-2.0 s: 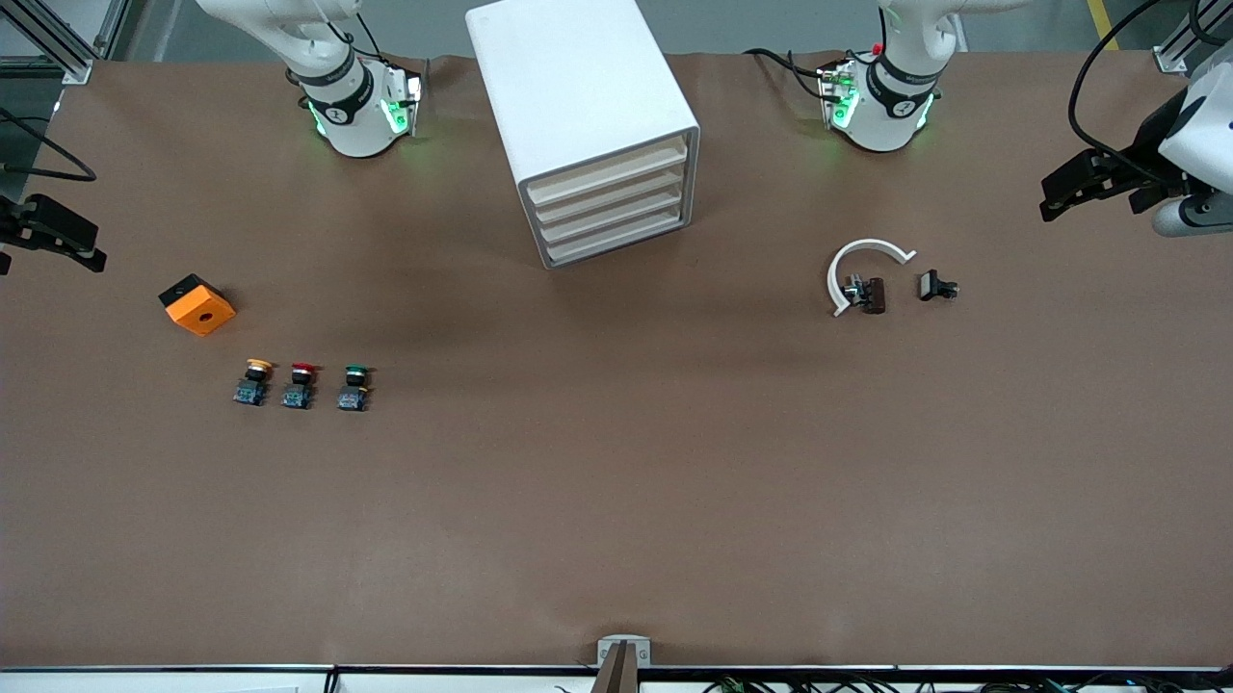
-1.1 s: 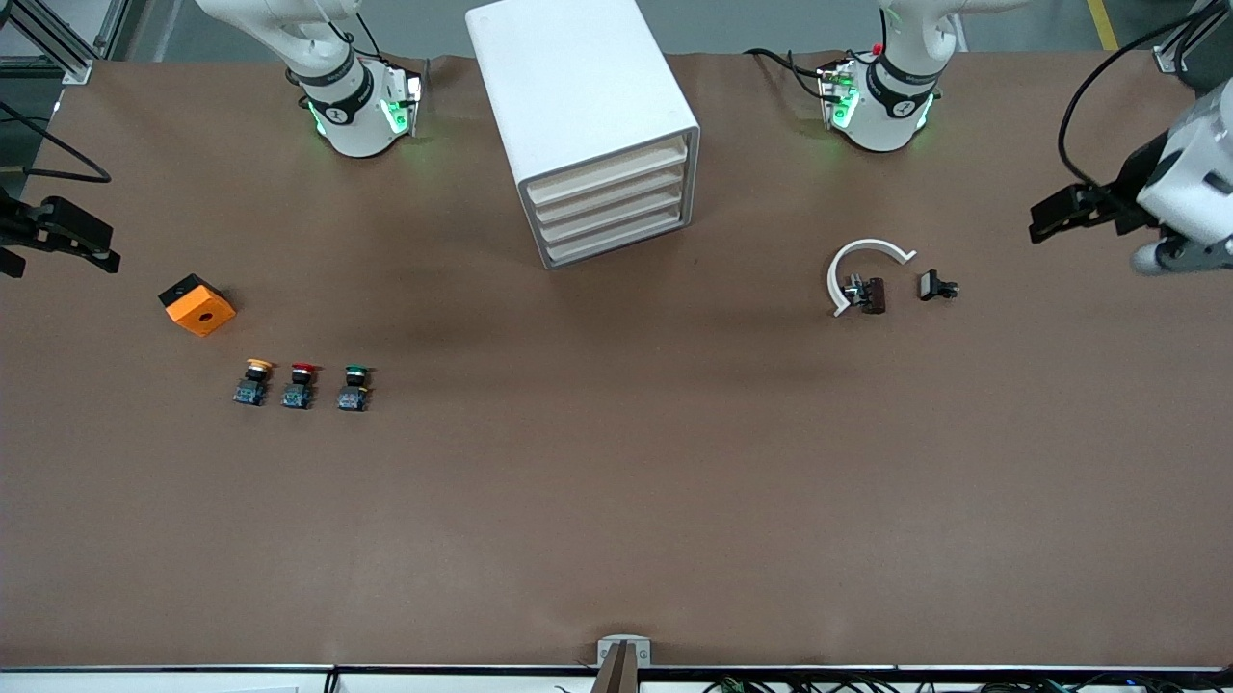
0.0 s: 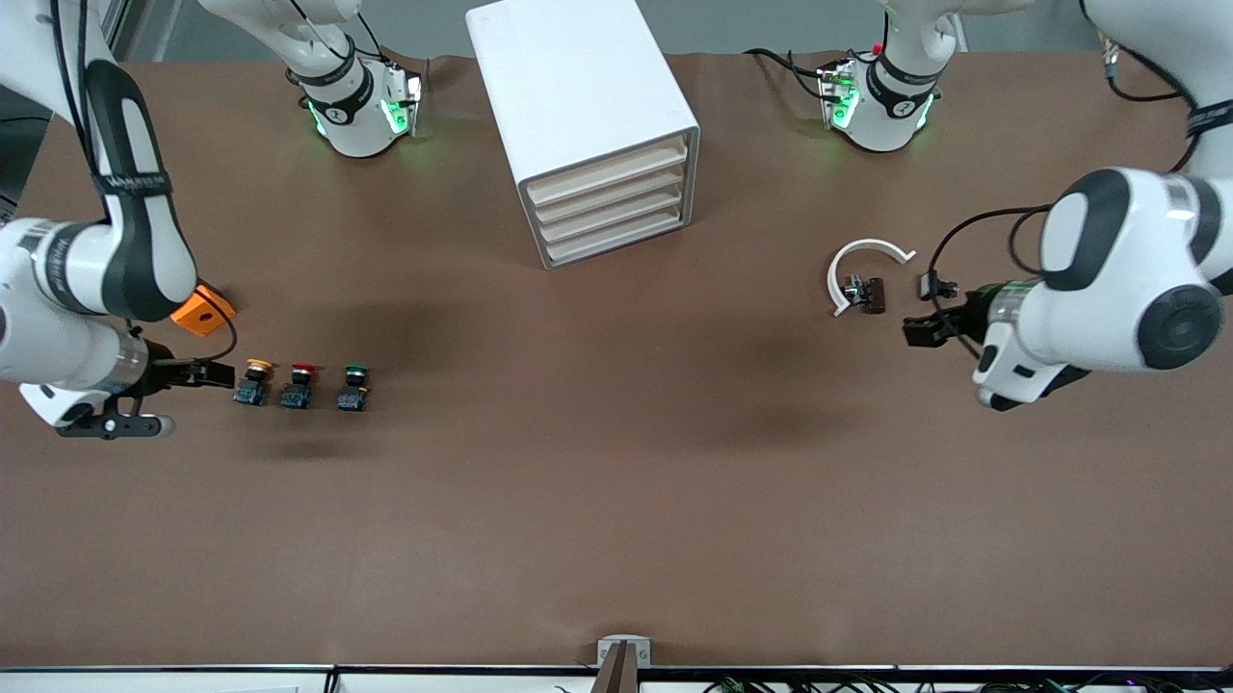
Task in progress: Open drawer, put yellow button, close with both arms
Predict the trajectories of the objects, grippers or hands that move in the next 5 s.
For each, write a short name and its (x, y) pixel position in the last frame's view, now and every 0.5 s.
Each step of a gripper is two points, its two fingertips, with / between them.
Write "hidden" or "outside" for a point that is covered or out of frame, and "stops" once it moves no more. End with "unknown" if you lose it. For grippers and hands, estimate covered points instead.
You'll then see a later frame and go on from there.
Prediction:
yellow push button: (252, 381) (252, 381) (252, 381) (251, 381) (248, 379) (235, 365) (232, 347) (252, 316) (306, 275) (432, 223) (551, 204)
white drawer: (588, 110) (588, 110) (588, 110) (588, 110) (588, 110) (588, 110) (588, 110) (592, 120) (611, 163) (621, 193) (624, 200)
robot's left gripper: (911, 322)/(968, 297) (829, 329)/(871, 287) (768, 326)/(785, 275) (694, 279)/(704, 229) (645, 237)/(642, 196) (629, 200)/(624, 173) (617, 172)/(611, 149) (613, 160)/(612, 156) (639, 203)/(638, 200) (653, 233)/(652, 229) (682, 277)/(675, 248)
robot's right gripper: (167, 382)/(226, 382) (188, 404)/(241, 404) (211, 398)/(261, 397) (228, 394)/(260, 394) (234, 394)/(256, 394) (220, 383)/(243, 383) (217, 361)/(240, 362) (231, 333)/(256, 338) (278, 288)/(303, 298) (405, 230)/(428, 247) (534, 206)/(550, 227)

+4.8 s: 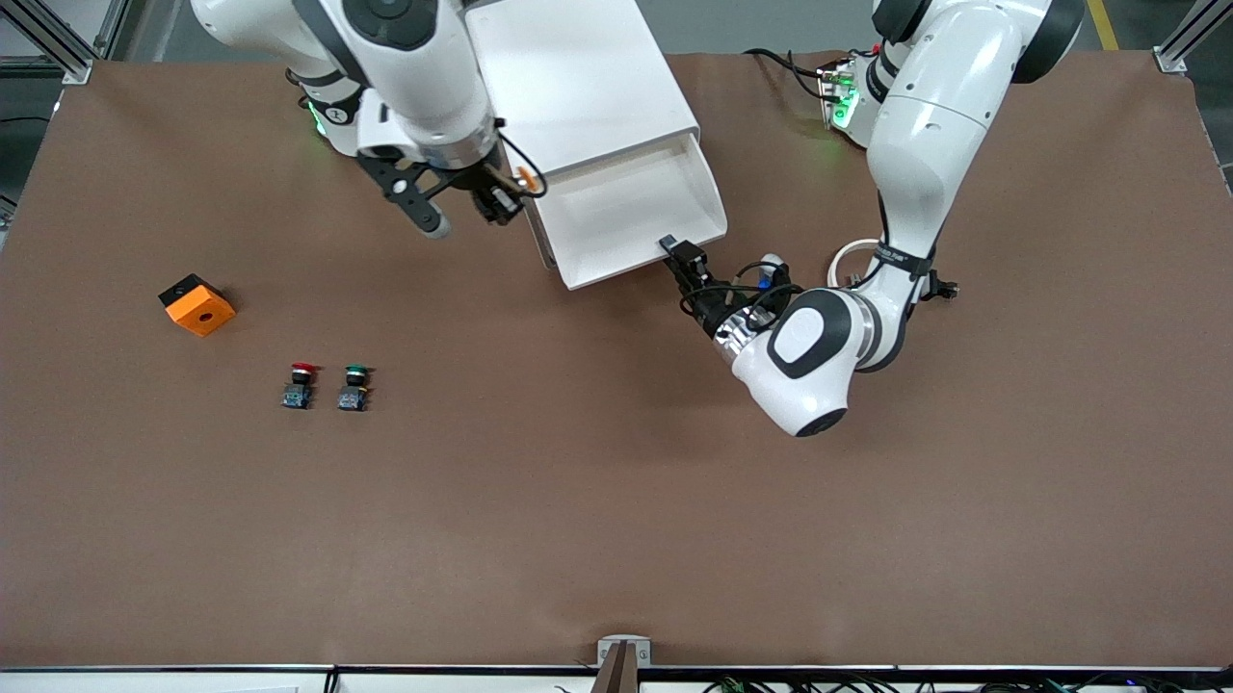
yellow push button: (511, 194) (598, 214) (630, 216) (630, 217) (630, 219) (630, 219) (630, 219) (629, 218) (628, 216) hidden hidden
white drawer: (624, 200) (624, 200) (624, 200) (624, 200) (624, 200) (624, 200) (624, 200) (623, 198) (615, 182) (599, 140) (588, 110)
robot's left gripper: (667, 254)/(664, 238) (710, 313)/(699, 273) (782, 361)/(778, 312) (829, 357)/(851, 299) (849, 365)/(896, 319) (832, 349)/(894, 324) (746, 327)/(805, 317) (686, 300)/(742, 292) (642, 260)/(696, 254) (609, 219)/(663, 212) (602, 194)/(654, 184)
robot's right gripper: (486, 198)/(505, 218) (576, 215)/(590, 236) (610, 212)/(623, 233) (613, 215)/(625, 235) (613, 215)/(626, 235) (605, 197)/(634, 244) (522, 166)/(565, 216) (342, 179)/(405, 214) (169, 226)/(242, 237) (109, 244)/(181, 243) (94, 223)/(169, 221)

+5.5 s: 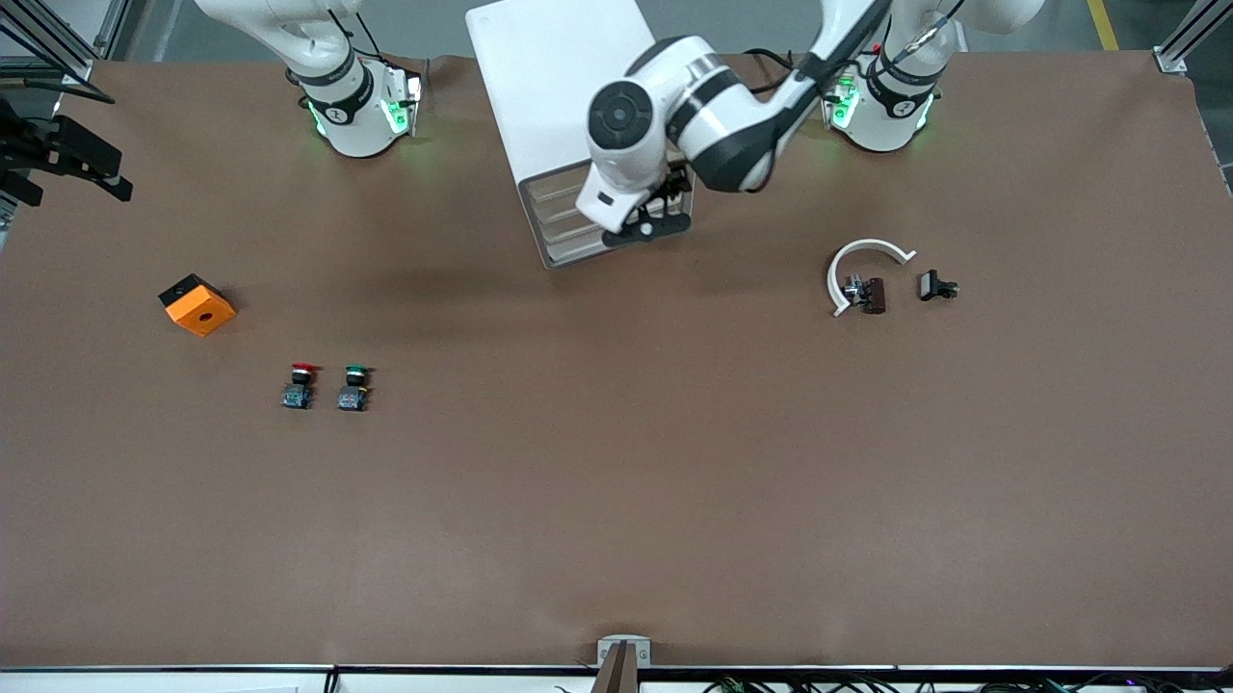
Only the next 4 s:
robot's left gripper: (615, 207)/(669, 194) (736, 318)/(790, 289) (912, 343)/(966, 301) (1030, 283)/(1101, 250) (1058, 257)/(1135, 231) (1048, 228)/(1131, 216) (1038, 207)/(1119, 198) stops

